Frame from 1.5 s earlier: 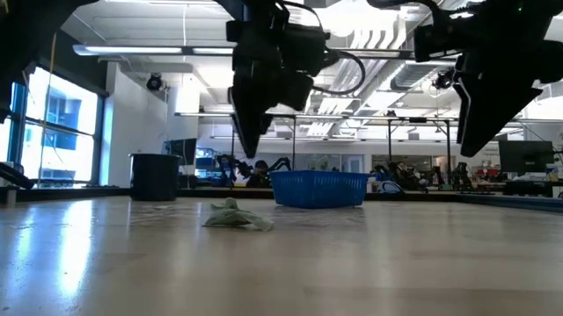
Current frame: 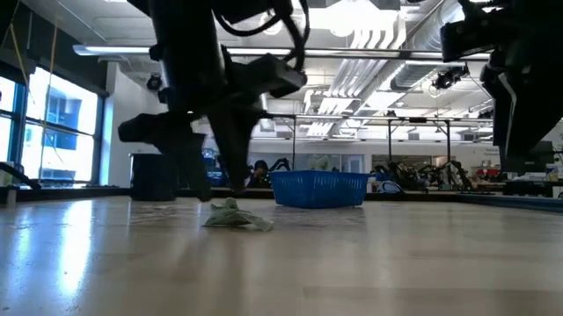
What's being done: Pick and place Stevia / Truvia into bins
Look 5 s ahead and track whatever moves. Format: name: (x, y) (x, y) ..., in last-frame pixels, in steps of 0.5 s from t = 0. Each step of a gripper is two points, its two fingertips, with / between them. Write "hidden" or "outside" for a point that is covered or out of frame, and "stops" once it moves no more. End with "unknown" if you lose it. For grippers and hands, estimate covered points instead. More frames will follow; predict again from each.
crumpled green sweetener packet: (228, 210) (227, 209) (269, 150) (309, 159) (319, 163) stops
flat green sweetener packet: (238, 219) (236, 216) (238, 217) (238, 218) (238, 218) (238, 218) (238, 217) (236, 214) (255, 209) (323, 92) (323, 138)
robot's left gripper: (208, 199)/(242, 190) (217, 230)/(252, 225) (271, 160)/(274, 160) (311, 149)/(315, 147) (317, 152)/(325, 149) (274, 117)/(279, 105) (234, 151)/(242, 144) (236, 226)/(250, 228) (261, 215)/(262, 215) (325, 95)/(326, 95) (314, 160)/(323, 156)
robot's right gripper: (513, 156)/(499, 145) (523, 162)/(506, 150) (522, 159)/(514, 150) (524, 153)/(525, 149) (521, 152)/(523, 150) (494, 139)/(479, 141) (497, 145)/(471, 144) (543, 148)/(504, 148) (529, 145)/(499, 146) (498, 116)/(491, 120) (498, 118)/(492, 122)

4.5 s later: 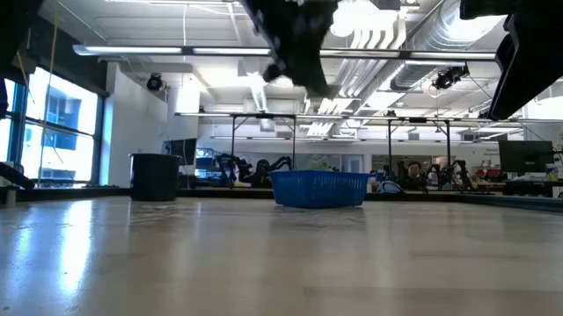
flat green sweetener packet: (323, 92) (323, 138) (323, 165) stops
robot's left gripper: (325, 95)/(326, 95) (314, 160)/(323, 156) (297, 41)/(305, 24) outside (207, 4)/(207, 0) outside (100, 41)/(97, 36) (132, 106)/(132, 104) (136, 113)/(136, 111) stops
robot's right gripper: (498, 116)/(491, 120) (498, 118)/(492, 122) (479, 119)/(475, 121) outside/(397, 28) outside outside outside outside/(431, 23) (430, 35)/(422, 65) (428, 66)/(422, 88) (428, 74)/(422, 95)

